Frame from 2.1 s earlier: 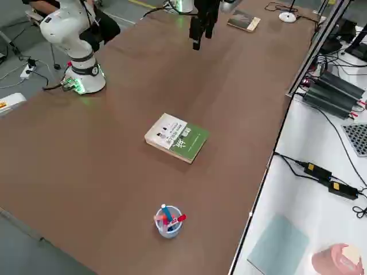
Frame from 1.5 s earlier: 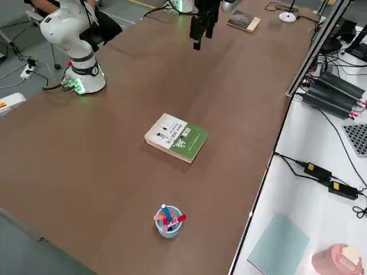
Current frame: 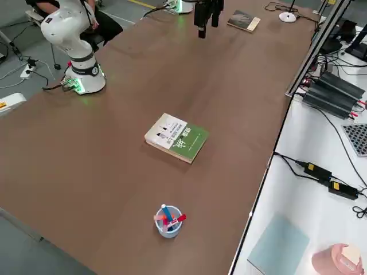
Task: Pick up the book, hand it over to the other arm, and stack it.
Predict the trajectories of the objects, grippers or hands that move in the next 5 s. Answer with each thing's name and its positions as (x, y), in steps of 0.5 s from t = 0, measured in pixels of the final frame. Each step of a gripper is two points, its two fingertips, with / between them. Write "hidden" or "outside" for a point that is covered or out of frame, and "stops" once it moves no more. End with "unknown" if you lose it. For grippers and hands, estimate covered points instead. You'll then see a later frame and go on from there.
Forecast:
robot's left gripper: outside outside outside outside outside (243, 3)/(252, 3) (243, 5)/(252, 5) (244, 5)/(253, 6) (244, 8)/(252, 9) stops
robot's right gripper: (203, 37)/(215, 26) (200, 36)/(212, 26) (199, 37)/(212, 27) (198, 37)/(212, 28) (197, 37)/(212, 28) (197, 38)/(211, 29) (196, 39)/(210, 29) (196, 39)/(210, 29) (197, 38)/(211, 28) (194, 40)/(209, 30) (193, 40)/(208, 31)

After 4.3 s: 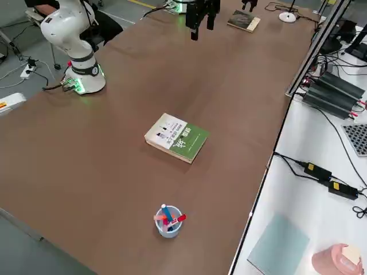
robot's left gripper: (244, 9)/(250, 11) (245, 7)/(250, 11) (245, 8)/(249, 11) (245, 9)/(249, 13) (247, 8)/(251, 12) (248, 11)/(251, 14) (248, 12)/(252, 15) stops

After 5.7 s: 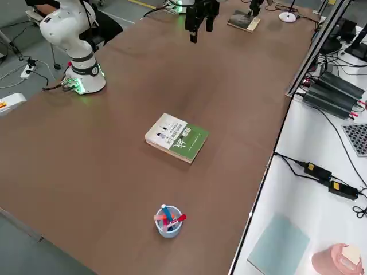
dark book with cream stripe: (244, 21) (244, 21) (244, 21) (244, 21) (243, 21) (243, 21) (243, 22) (244, 21) (245, 19) (248, 16) (251, 13)
robot's left gripper: (249, 14)/(252, 18) (250, 14)/(252, 18) (249, 15)/(252, 19) (249, 15)/(252, 20) (250, 16)/(252, 20) (250, 18)/(251, 20) (251, 18)/(251, 19) (251, 17)/(251, 18) (252, 14)/(252, 14) (256, 11)/(256, 11) (258, 6)/(258, 7)

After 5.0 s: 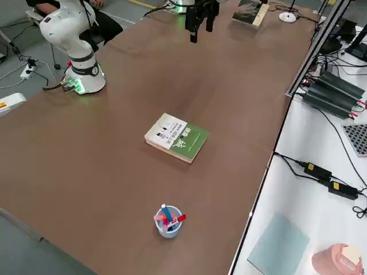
dark book with cream stripe: (251, 13) (251, 10) (252, 6) (251, 5) (249, 7) (247, 9) (245, 10) (243, 13) (237, 18) (231, 24) (224, 27)
robot's left gripper: (258, 6)/(258, 7) (261, 3)/(261, 4) outside outside outside outside (256, 1)/(256, 2) (253, 3)/(253, 3) (243, 9)/(243, 9) (240, 13)/(240, 14) (234, 13)/(234, 14)
robot's right gripper: (194, 41)/(209, 31) (194, 41)/(209, 31) (195, 40)/(209, 30) (197, 39)/(210, 29) (198, 39)/(211, 28) (197, 42)/(211, 31) (198, 39)/(212, 26) (202, 30)/(217, 14) (200, 30)/(215, 12) (196, 44)/(209, 23) (201, 50)/(212, 28)

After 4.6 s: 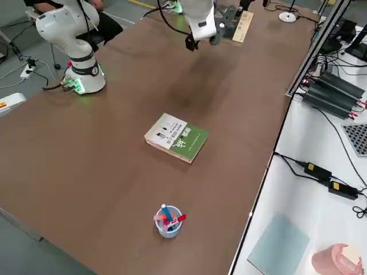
dark book with cream stripe: (229, 25) (223, 27) (216, 29) (210, 32) (211, 32) stops
robot's left gripper: (239, 13)/(239, 13) (232, 14)/(232, 15) (225, 19)/(225, 19) (222, 22)/(222, 22) (225, 20)/(224, 21) stops
robot's right gripper: (196, 47)/(208, 26) (202, 52)/(212, 30) (202, 61)/(211, 41) (197, 60)/(206, 42) (191, 62)/(200, 43) (191, 66)/(199, 48) (193, 62)/(200, 46) (196, 62)/(202, 46) (201, 59)/(206, 43) (203, 58)/(209, 42) (208, 53)/(214, 38)

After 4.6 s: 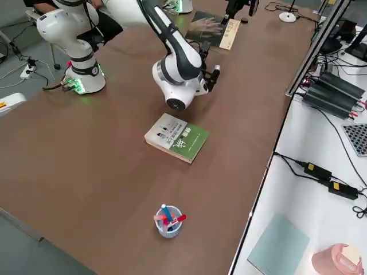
dark book with cream stripe: (213, 32) (213, 32) (214, 32) (215, 32) (215, 32) (215, 32) (214, 35) (212, 38) (210, 43) (204, 54) (198, 66)
robot's left gripper: (227, 21)/(227, 21) (227, 20)/(227, 21) (227, 20)/(227, 21) (228, 20)/(227, 21) (228, 20)/(228, 21) (228, 20)/(228, 21) (228, 20)/(228, 21) (229, 18)/(229, 23) (231, 13)/(230, 22) (236, 11)/(234, 21) (241, 6)/(242, 18)
robot's right gripper: (204, 57)/(210, 42) (208, 53)/(214, 38) (209, 51)/(214, 36) (205, 52)/(210, 37) (203, 49)/(208, 34) (201, 44)/(206, 31) (202, 39)/(205, 34) (203, 39)/(204, 37) (200, 43)/(202, 41) (198, 51)/(199, 48) (188, 63)/(189, 60)

